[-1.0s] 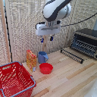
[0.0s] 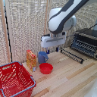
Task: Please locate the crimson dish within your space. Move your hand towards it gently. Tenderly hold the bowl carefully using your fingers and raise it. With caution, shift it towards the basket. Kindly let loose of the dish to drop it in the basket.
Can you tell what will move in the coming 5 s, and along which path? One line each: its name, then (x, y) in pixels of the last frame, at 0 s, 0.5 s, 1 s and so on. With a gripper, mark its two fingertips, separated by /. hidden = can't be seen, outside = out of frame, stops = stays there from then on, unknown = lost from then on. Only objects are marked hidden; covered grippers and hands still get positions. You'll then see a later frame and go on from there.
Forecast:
red bowl: (46, 69) (46, 69) (46, 69) (46, 69) (46, 69) (47, 63) (46, 55) (44, 47) (39, 46) (28, 54) (17, 61)
gripper: (57, 51)/(49, 52) (56, 59)/(48, 61) (55, 66)/(48, 68) (54, 67)/(48, 69) (52, 68)/(50, 69) (53, 63)/(53, 63) (55, 51)/(55, 51) (54, 44)/(54, 44) (46, 43)/(46, 43) (35, 49)/(35, 49) (23, 57)/(23, 57)

